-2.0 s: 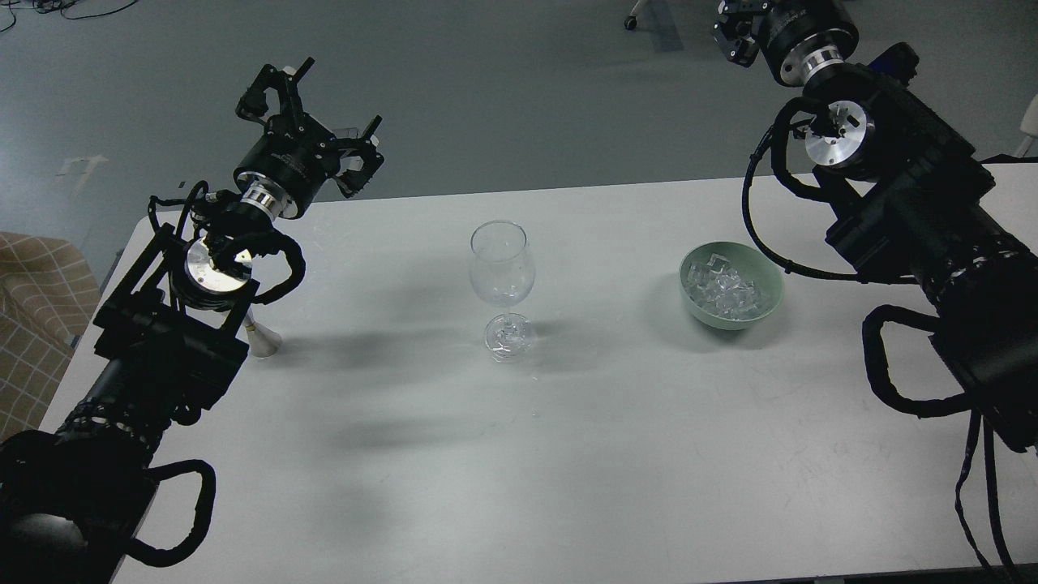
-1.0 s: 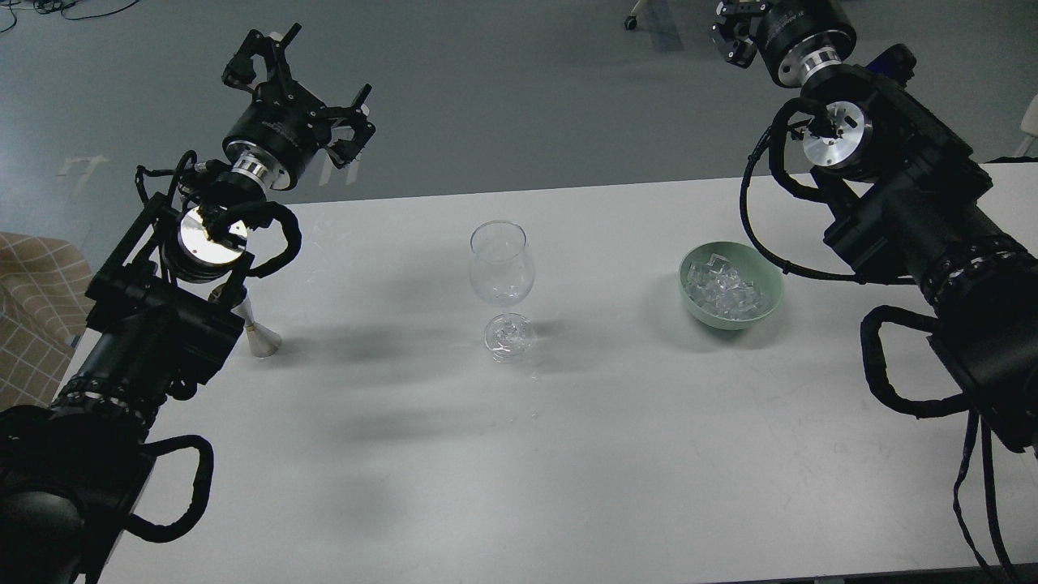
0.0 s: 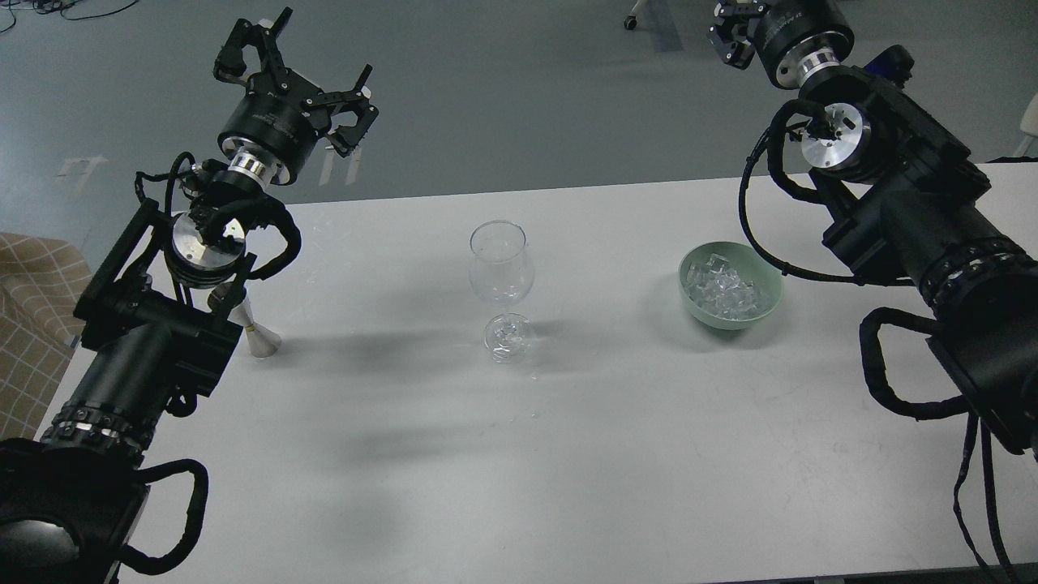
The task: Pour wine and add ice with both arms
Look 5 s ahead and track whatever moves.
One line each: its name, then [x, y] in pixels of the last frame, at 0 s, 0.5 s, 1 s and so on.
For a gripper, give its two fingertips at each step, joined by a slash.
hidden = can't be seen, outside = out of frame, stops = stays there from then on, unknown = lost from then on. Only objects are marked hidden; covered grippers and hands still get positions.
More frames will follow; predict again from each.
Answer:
robot's left gripper: [288, 14]/[363, 65] [143, 72]/[242, 109] [101, 245]/[201, 266] [152, 342]/[221, 350] [202, 348]/[264, 354] [222, 310]/[280, 318] [219, 299]/[275, 305] [227, 295]/[281, 301] [231, 290]/[281, 295] [236, 288]/[274, 292] [237, 286]/[268, 288]
robot's right gripper: outside outside/[744, 5] outside/[753, 24] outside/[763, 50] outside/[768, 51] outside/[773, 52] outside/[773, 57] stops

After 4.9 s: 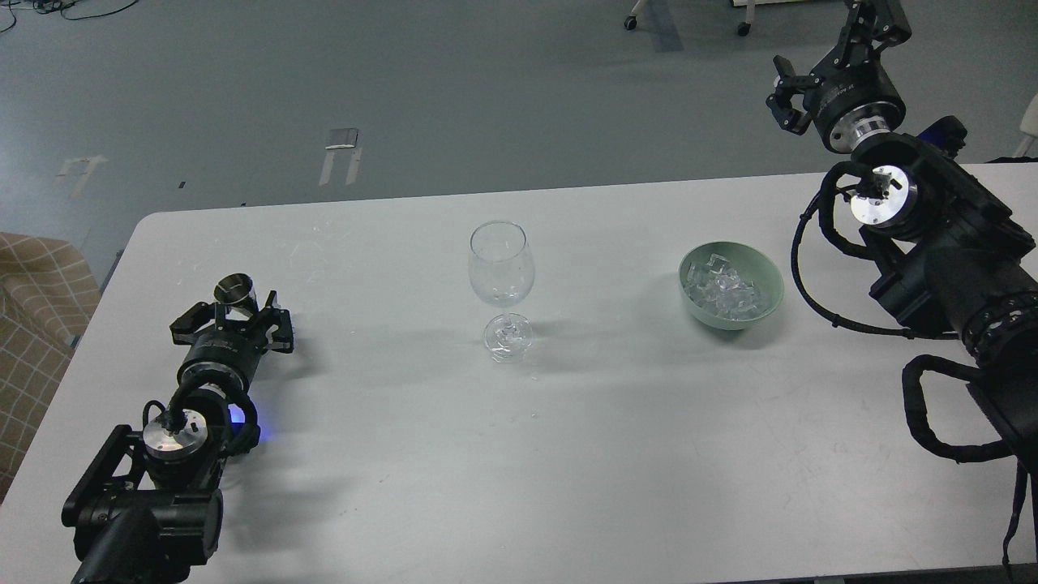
steel jigger: [247, 315] [245, 311] [245, 300] [245, 287] [260, 239] [298, 199] [334, 198] [363, 212] [374, 218] [380, 217] [397, 222]
robot's left gripper: [235, 291]/[270, 294] [243, 285]/[267, 287] [244, 278]/[259, 279] [248, 268]/[257, 269] [259, 224]/[263, 225] [317, 172]/[321, 173] [356, 179]/[360, 180] [380, 186]/[384, 188] [395, 195]/[395, 195] [398, 191]/[398, 191] [419, 199]/[419, 199]
robot's right gripper: outside/[780, 58] outside/[780, 58] outside/[780, 59] outside/[788, 59] outside/[791, 57] outside/[802, 39] outside/[796, 28] outside/[792, 27] stops

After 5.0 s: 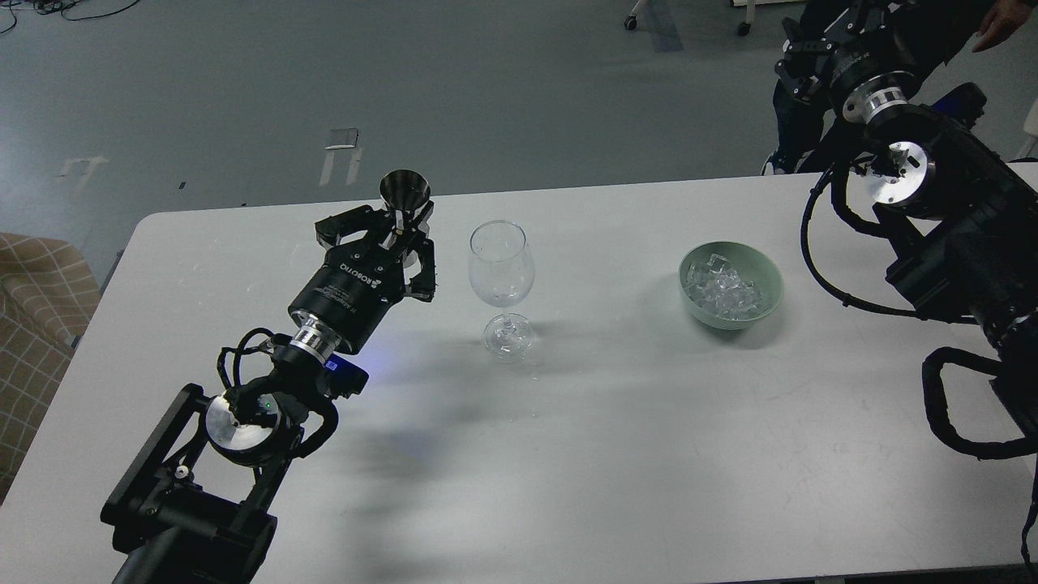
steel jigger: [397, 222] [424, 220] [434, 214] [440, 203] [447, 200] [449, 201] [450, 204] [457, 199] [464, 195] [453, 193] [455, 191]
robot's left gripper: [419, 199]/[419, 199] [450, 203]/[450, 203] [451, 195]/[451, 195] [465, 181]/[465, 181] [462, 181]/[462, 181] [465, 181]/[465, 181] [475, 194]/[475, 194] [483, 192]/[483, 192] [478, 180]/[478, 180] [462, 178]/[462, 178] [462, 172]/[462, 172]

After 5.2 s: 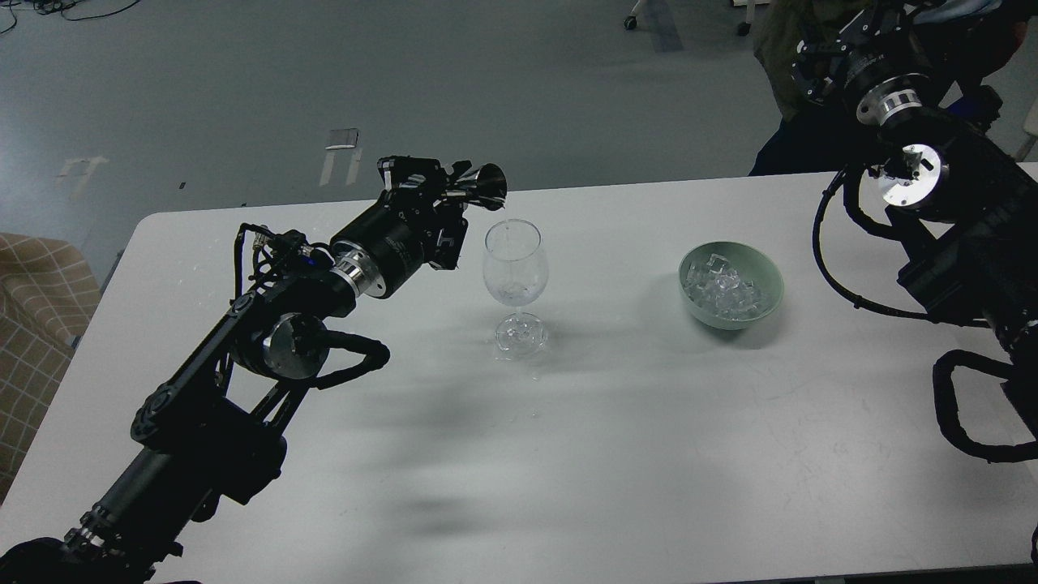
steel jigger: [457, 190] [470, 191] [472, 186] [472, 182] [475, 179] [455, 170] [349, 165] [293, 235] [298, 245] [298, 252] [302, 266]
robot's left gripper: [469, 171]/[469, 171] [476, 173]/[476, 173] [476, 166]/[476, 166] [483, 156]/[483, 156] [479, 148]/[479, 148] [490, 145]/[490, 145] [342, 129]/[342, 129] [307, 215]/[309, 215] [302, 230]/[306, 231] [289, 226]/[316, 234] [286, 223]/[315, 231]
robot's right gripper: outside/[804, 21] outside/[804, 22] outside/[804, 22] outside/[805, 20] outside/[806, 21] outside/[811, 20] outside/[820, 20] outside/[821, 25] outside/[821, 38] stops

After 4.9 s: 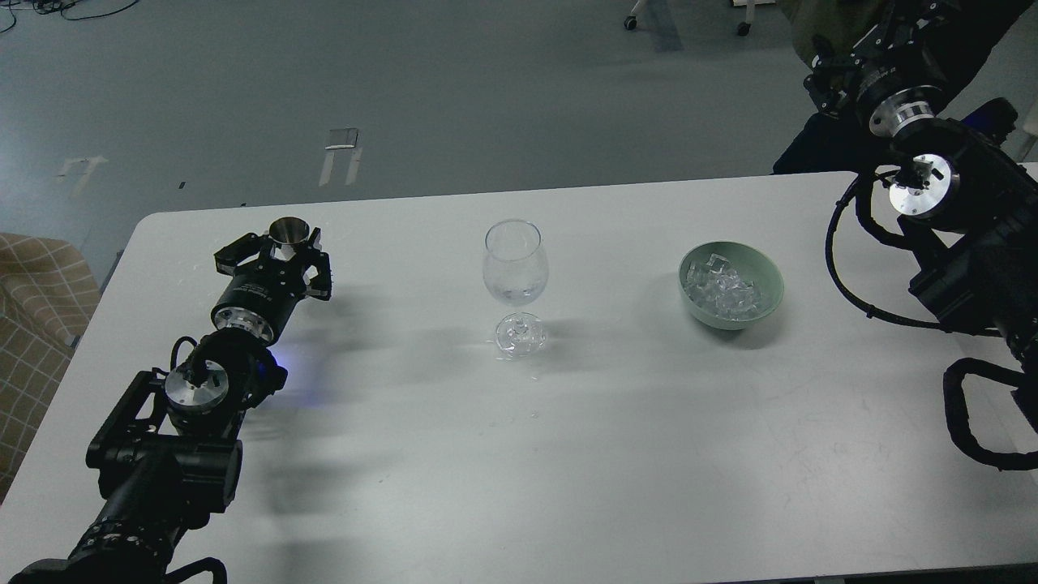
robot's left gripper: [285, 223]/[315, 231] [283, 223]/[322, 234] [279, 219]/[322, 232] [222, 119]/[293, 146] [211, 75]/[283, 115] [218, 87]/[289, 127] [222, 94]/[293, 134] [239, 107]/[308, 145] [228, 106]/[298, 144] stops
robot's right gripper: outside/[819, 37] outside/[822, 38] outside/[826, 45] outside/[856, 24] outside [705, 87]/[760, 75] [719, 210]/[766, 183] [720, 256]/[763, 229] [710, 275]/[750, 250] [720, 283]/[758, 259] [726, 285]/[760, 268]

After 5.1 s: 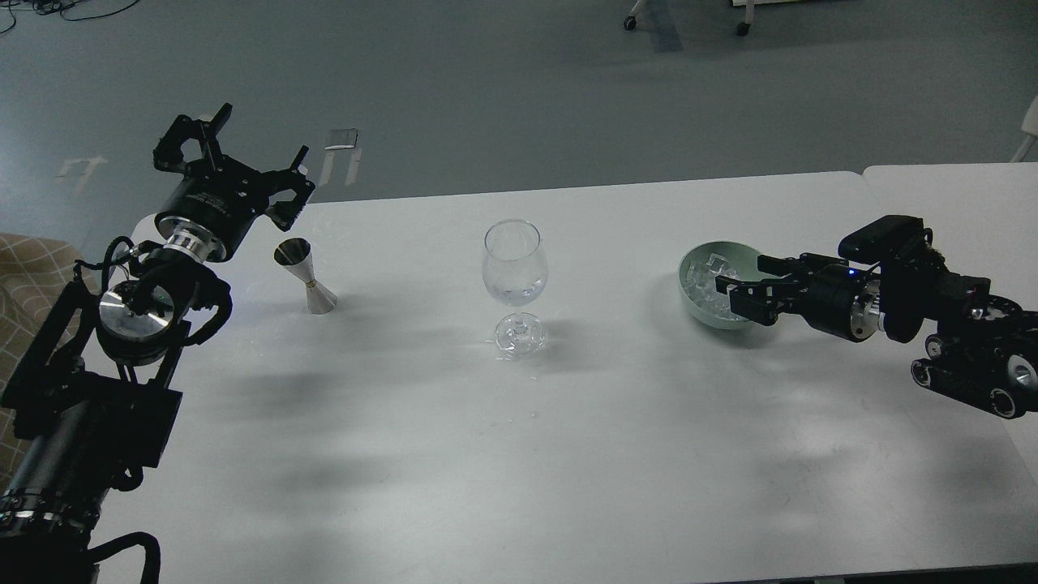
clear ice cube: [720, 276] [720, 276] [720, 276] [720, 276] [720, 276] [720, 276] [720, 276] [715, 267] [675, 169] [581, 153] [504, 191]
robot's left gripper: [229, 109]/[300, 147] [239, 127]/[308, 163] [228, 124]/[298, 161] [227, 125]/[298, 162] [224, 131]/[294, 166] [223, 132]/[295, 168] [222, 132]/[293, 167] [220, 132]/[291, 168] [219, 130]/[291, 165] [208, 127]/[281, 162] [190, 125]/[265, 159]
robot's right gripper: [723, 286]/[756, 270] [718, 280]/[749, 266] [725, 280]/[755, 266] [711, 283]/[740, 270] [715, 281]/[739, 269] [716, 280]/[738, 269] [720, 280]/[733, 274] [720, 266]/[723, 265] [700, 158]/[702, 157] [528, 156]/[530, 154] [497, 186]/[502, 182]

